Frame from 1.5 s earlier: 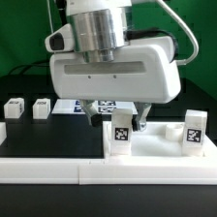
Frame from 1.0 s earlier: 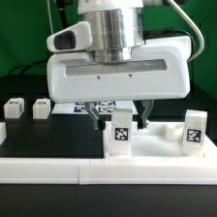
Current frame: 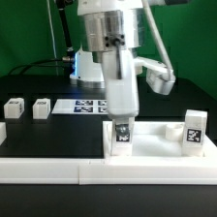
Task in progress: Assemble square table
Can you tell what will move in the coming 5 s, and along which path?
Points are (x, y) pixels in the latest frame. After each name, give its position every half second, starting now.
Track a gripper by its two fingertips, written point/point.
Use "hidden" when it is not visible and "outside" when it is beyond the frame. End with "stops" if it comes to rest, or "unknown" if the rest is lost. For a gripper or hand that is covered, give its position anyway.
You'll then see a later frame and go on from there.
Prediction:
white tagged table leg: (122, 134) (122, 134) (122, 134) (122, 134) (120, 133) (119, 133) (121, 133) (120, 132) (115, 131) (114, 132) (114, 132)
white tagged table leg: (194, 134) (194, 134) (194, 134) (194, 133) (194, 133) (194, 133) (194, 133) (194, 133) (188, 133) stops
white square tabletop: (152, 144) (152, 144) (152, 144) (152, 144) (152, 143) (152, 143) (152, 143) (151, 141) (148, 139) (147, 143) (147, 143)
gripper: (121, 126)/(124, 132) (120, 125)/(122, 134) (103, 127)/(131, 134) (98, 131)/(141, 130) (110, 130)/(128, 131) (113, 128)/(125, 133) (119, 128)/(124, 134) (124, 125)/(120, 132) (119, 125)/(111, 132) (119, 125)/(111, 132) (133, 109)/(118, 124)

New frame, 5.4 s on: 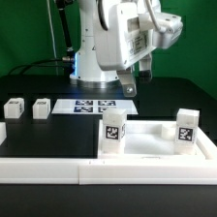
gripper: (145, 83)/(133, 94) (146, 84)/(135, 95) (146, 85)/(135, 96) (133, 87)/(146, 94) (124, 90)/(155, 93) (110, 92)/(152, 88) (98, 103)/(137, 101) (82, 128)/(119, 129) (91, 142)/(128, 143) (101, 142)/(114, 143) (101, 142)/(105, 143)

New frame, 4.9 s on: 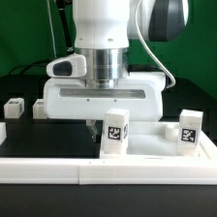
white tagged table leg: (116, 132) (112, 132) (108, 132) (104, 131) (118, 128) (132, 125) (140, 121) (141, 118) (158, 115) (149, 114) (140, 112)
white tagged table leg: (190, 134) (185, 132) (180, 131) (175, 130) (173, 121) (169, 114) (160, 109) (141, 105) hidden hidden (102, 107)
white square tabletop: (150, 143) (146, 142) (141, 142) (136, 141) (130, 137) (124, 134) (118, 132) (107, 132) (121, 136) (109, 137) (96, 138)
gripper: (101, 142)/(105, 143) (101, 142)/(105, 143) (97, 142)/(101, 143) (87, 143)/(91, 142) (90, 143)/(93, 143) (94, 144)/(97, 143) (97, 145)/(99, 144) (99, 146)/(100, 145) (128, 152)/(126, 151) (125, 155)/(123, 154) (122, 156)/(119, 154)

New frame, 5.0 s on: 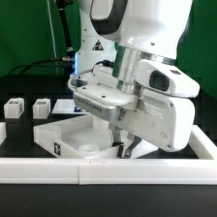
white tagged table leg: (140, 112) (140, 113) (140, 114) (139, 115) (149, 115) (159, 115) (166, 116) (164, 117) stops
white tagged table leg: (102, 107) (96, 105) (90, 104) (83, 102) (93, 104) (103, 106) (109, 109) (104, 116) stops
white square tabletop: (96, 138) (100, 137) (105, 137) (107, 136) (120, 138) (133, 139) (142, 141) (140, 143) (140, 143) (139, 143) (138, 143)
gripper: (122, 156)/(119, 154) (141, 152)/(137, 151) (141, 150)/(138, 148) (155, 149)/(151, 148) (150, 149)/(147, 148) (178, 149)/(174, 149) (187, 150)/(183, 149) (183, 149)/(168, 146) (186, 150)/(150, 140) (185, 150)/(150, 140) (178, 112)/(140, 99)

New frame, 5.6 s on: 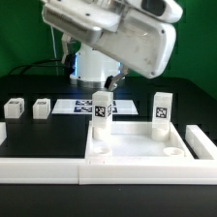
gripper: (105, 87)/(71, 68) (102, 89)/(76, 69) (53, 85)/(50, 68) (36, 85)/(49, 72) (16, 89)/(43, 81) (8, 93)/(42, 91) (14, 96)/(47, 95) (18, 97)/(50, 97) (21, 101)/(53, 99) (27, 106)/(56, 104) (30, 108)/(59, 106)

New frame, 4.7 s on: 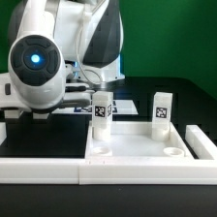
white tagged table leg: (42, 108) (44, 108) (48, 108) (42, 88) (52, 79) (66, 75) (76, 71) (108, 74) (139, 76) (143, 81) (175, 97)
gripper: (28, 108)/(57, 106) (33, 108)/(56, 107) (40, 108)/(52, 107) (35, 93)/(49, 90) (33, 78)/(47, 76) (54, 75)/(71, 73) (68, 59)/(85, 58) (84, 61)/(102, 60) (137, 60)/(155, 60) (135, 62)/(153, 62) (159, 82)/(178, 80)

